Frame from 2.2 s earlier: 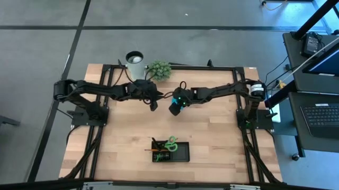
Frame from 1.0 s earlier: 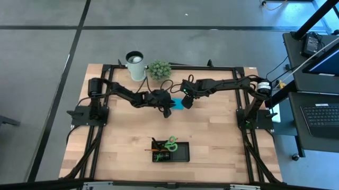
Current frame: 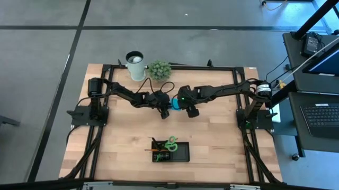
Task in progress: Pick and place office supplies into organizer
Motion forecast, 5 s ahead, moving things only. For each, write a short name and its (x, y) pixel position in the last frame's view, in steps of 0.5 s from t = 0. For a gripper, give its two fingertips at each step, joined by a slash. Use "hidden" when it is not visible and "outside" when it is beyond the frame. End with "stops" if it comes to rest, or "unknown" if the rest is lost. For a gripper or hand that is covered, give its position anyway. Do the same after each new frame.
robot's left gripper: (171, 105)/(172, 107) (171, 105)/(172, 107) (172, 104)/(172, 106) (172, 104)/(172, 106) (172, 104)/(172, 106) (172, 104)/(172, 106) (172, 104)/(172, 106) (172, 104)/(172, 106) (172, 104)/(172, 106) (168, 97)/(169, 100) (153, 100)/(154, 103)
robot's right gripper: (184, 107)/(182, 99) (185, 107)/(183, 100) (182, 106)/(181, 99) (179, 106)/(178, 99) (176, 109)/(175, 101) (175, 108)/(174, 101) (175, 108)/(174, 101) (175, 106)/(174, 103) (175, 105)/(175, 104) (177, 104)/(177, 104) (179, 102)/(179, 102)

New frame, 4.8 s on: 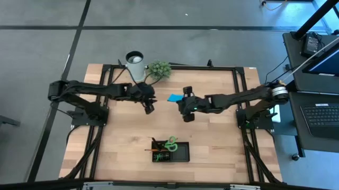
blue sticky note pad: (175, 98) (183, 112) (188, 138) (181, 151) (181, 151) (180, 152) (180, 153) (178, 154) stops
robot's left gripper: (158, 97)/(159, 101) (150, 105)/(151, 108) (146, 118)/(146, 120) (145, 122)/(145, 125) stops
robot's right gripper: (177, 103)/(177, 103) (186, 116)/(186, 116) (190, 142)/(190, 142) (185, 157)/(185, 157) (184, 159)/(184, 159) (182, 158)/(182, 158) (182, 157)/(182, 157) (181, 158)/(181, 158) (181, 161)/(181, 161) stops

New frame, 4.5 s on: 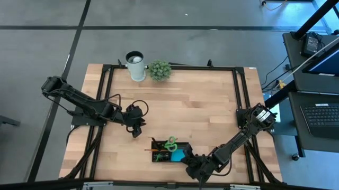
robot's left gripper: (145, 122)/(146, 124) (145, 122)/(146, 124) (145, 122)/(146, 124) (146, 121)/(146, 124) (146, 121)/(146, 123) (147, 121)/(148, 124) (155, 119)/(155, 122) (160, 93)/(161, 96) (144, 83)/(145, 86) (132, 89)/(133, 92) (132, 91)/(132, 94)
robot's right gripper: (181, 161)/(181, 160) (182, 161)/(181, 160) (182, 161)/(181, 160) (183, 161)/(181, 159) (183, 162)/(181, 159) (188, 153)/(187, 149) (188, 129)/(187, 125) (177, 99)/(177, 95) (191, 85)/(191, 81) (215, 87)/(216, 84) (218, 91)/(219, 88)

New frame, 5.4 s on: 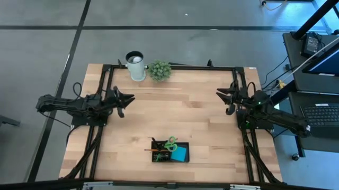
robot's left gripper: (135, 95)/(135, 98) (135, 97)/(136, 99) (135, 100)/(136, 101) (130, 90)/(131, 91) stops
robot's right gripper: (217, 92)/(218, 89) (215, 94)/(216, 90) (212, 98)/(213, 95) stops

